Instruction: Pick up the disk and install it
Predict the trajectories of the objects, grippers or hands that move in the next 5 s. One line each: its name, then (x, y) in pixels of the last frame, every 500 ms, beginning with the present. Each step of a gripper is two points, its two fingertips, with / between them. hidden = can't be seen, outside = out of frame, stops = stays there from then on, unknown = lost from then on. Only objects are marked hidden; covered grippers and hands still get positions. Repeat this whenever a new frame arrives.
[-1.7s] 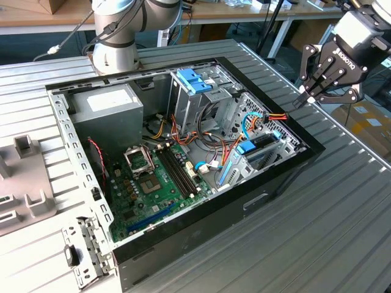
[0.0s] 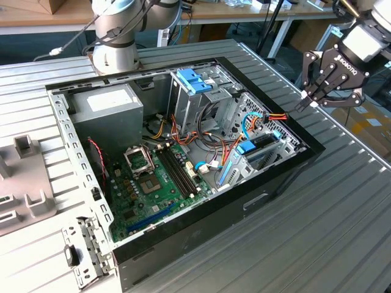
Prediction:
gripper: (300, 107)/(301, 107) (300, 108)/(301, 108) (300, 109)/(301, 109) (302, 109)/(302, 109) (306, 111)/(306, 111) stops

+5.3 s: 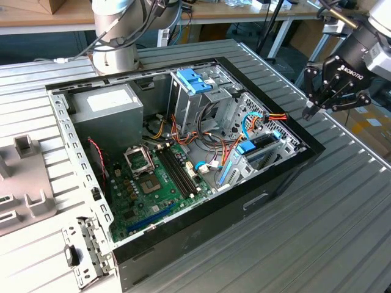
gripper: (306, 114)/(307, 114) (306, 115)/(307, 115) (306, 116)/(307, 116) (302, 115)/(311, 118) (299, 114)/(314, 119) (294, 112)/(309, 117) (290, 110)/(304, 115) (288, 110)/(302, 115) (285, 113)/(299, 117) (282, 112)/(295, 116) (281, 112)/(295, 116)

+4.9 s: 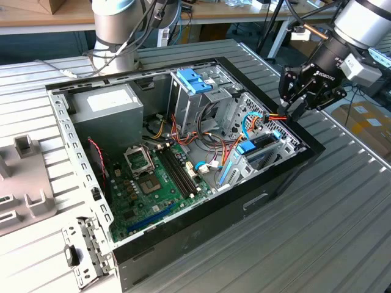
multicolored SATA power cable: (266, 118) (266, 118) (266, 118) (266, 118) (264, 117) (260, 114) (260, 115) (260, 116) stops
gripper: (281, 112)/(295, 116) (282, 113)/(294, 116) (286, 114)/(290, 115) (286, 114)/(289, 115) (284, 112)/(287, 112) (281, 109)/(284, 110) (281, 111)/(284, 112) (280, 112)/(283, 113) stops

